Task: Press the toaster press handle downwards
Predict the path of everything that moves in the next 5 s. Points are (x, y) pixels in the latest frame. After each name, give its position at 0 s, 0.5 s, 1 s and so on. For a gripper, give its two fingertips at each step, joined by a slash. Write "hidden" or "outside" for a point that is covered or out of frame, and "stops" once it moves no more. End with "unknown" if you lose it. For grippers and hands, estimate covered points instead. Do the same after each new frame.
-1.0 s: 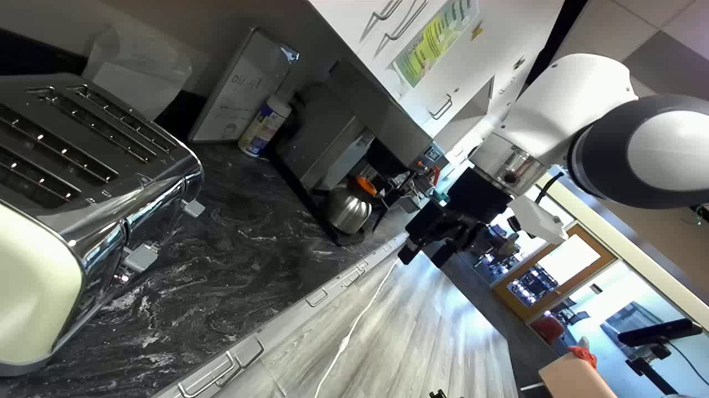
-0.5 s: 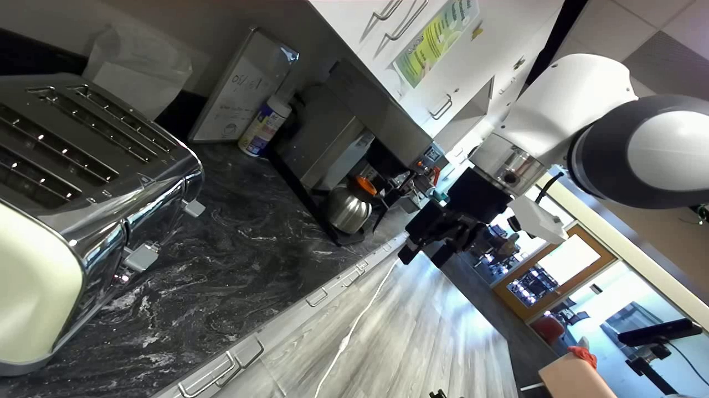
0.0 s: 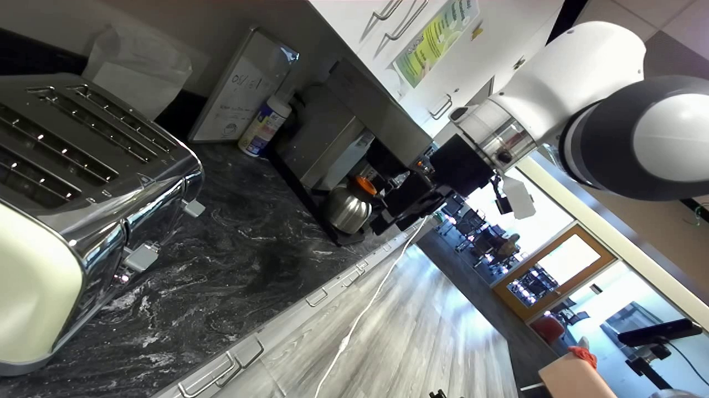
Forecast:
gripper: (397, 227)/(375, 230) (341, 204)/(325, 222) (302, 205)/(284, 231) (273, 185)/(256, 199) (241, 217)/(239, 219) (204, 218)/(203, 218) (172, 234)/(172, 234) (148, 231)/(147, 232) (132, 244)/(131, 244) (138, 245)/(138, 245) (149, 264)/(149, 264)

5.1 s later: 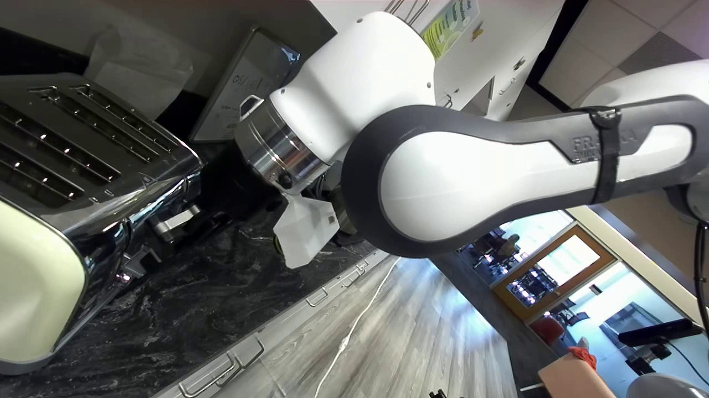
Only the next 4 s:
silver toaster lever handle: (135, 266) (129, 275) (121, 285) stops
gripper: (149, 266)/(148, 266) (137, 268)/(137, 268) (130, 279)/(130, 279) (129, 281)/(128, 281) (128, 281)/(128, 281) (128, 282)/(127, 282) (126, 276)/(125, 276) (139, 249)/(139, 249) (188, 230)/(188, 231)

